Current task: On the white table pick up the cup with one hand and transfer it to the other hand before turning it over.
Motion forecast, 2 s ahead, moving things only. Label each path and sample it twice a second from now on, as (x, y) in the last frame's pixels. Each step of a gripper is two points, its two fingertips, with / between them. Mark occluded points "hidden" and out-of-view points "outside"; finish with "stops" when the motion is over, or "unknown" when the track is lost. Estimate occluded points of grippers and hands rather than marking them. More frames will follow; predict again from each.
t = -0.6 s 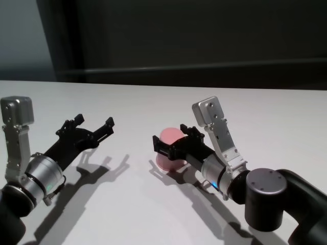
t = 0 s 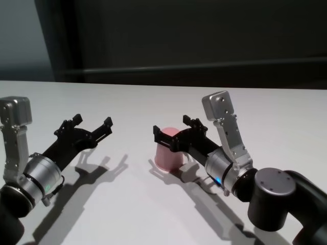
robot's right gripper: (160, 127)/(188, 118) (180, 124)/(209, 118) (206, 136)/(237, 130) (234, 138)/(266, 135) (246, 133)/(278, 132)

